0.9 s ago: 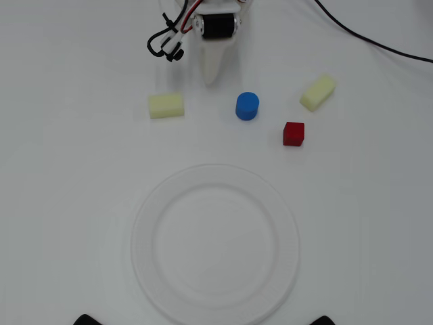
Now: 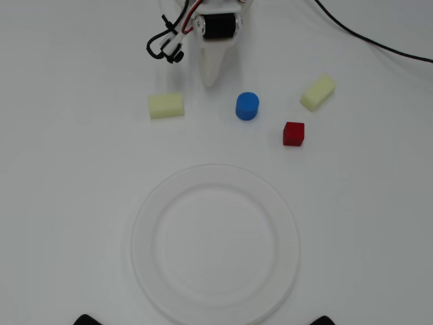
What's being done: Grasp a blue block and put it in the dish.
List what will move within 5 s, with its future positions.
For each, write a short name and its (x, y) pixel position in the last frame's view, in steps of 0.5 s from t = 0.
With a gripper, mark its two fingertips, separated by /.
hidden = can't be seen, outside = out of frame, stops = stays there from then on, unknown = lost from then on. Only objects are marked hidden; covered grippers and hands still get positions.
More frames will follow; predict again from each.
blue cylindrical block: (247, 106) (247, 106) (247, 106) (247, 106) (240, 114) (228, 128) (219, 148) (219, 195) (220, 207) (221, 210) (222, 211)
gripper: (205, 80)/(205, 81) (209, 63)/(210, 72) (230, 66)/(245, 108) (243, 81)/(260, 120) (243, 94)/(251, 112) (234, 101)/(237, 107) (217, 149)/(221, 154) (219, 197)/(223, 204) (220, 176)/(238, 218) (203, 77)/(217, 113) (198, 60)/(201, 89)

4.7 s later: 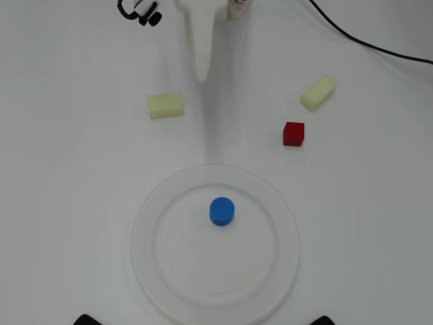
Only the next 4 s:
gripper: (194, 56)/(200, 88) (199, 70)/(201, 99) (201, 73)/(202, 107) (201, 76)/(201, 76) stops

